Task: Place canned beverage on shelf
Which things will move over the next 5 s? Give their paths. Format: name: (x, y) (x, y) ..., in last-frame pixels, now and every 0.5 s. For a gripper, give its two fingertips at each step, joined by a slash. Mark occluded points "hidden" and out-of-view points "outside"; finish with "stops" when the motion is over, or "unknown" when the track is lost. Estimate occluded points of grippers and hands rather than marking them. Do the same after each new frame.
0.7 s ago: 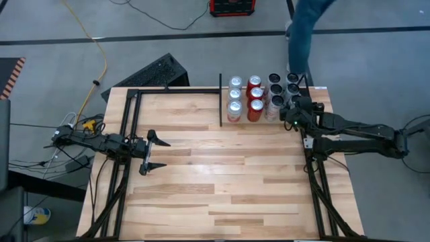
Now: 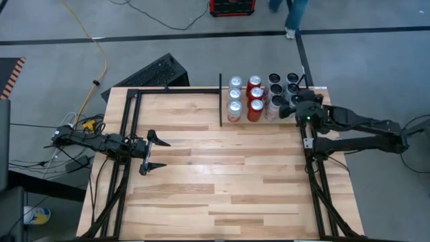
robot's right gripper: (282, 97)/(298, 92) (262, 133)/(268, 119) (265, 149)/(269, 139) (266, 134)/(267, 134) stops

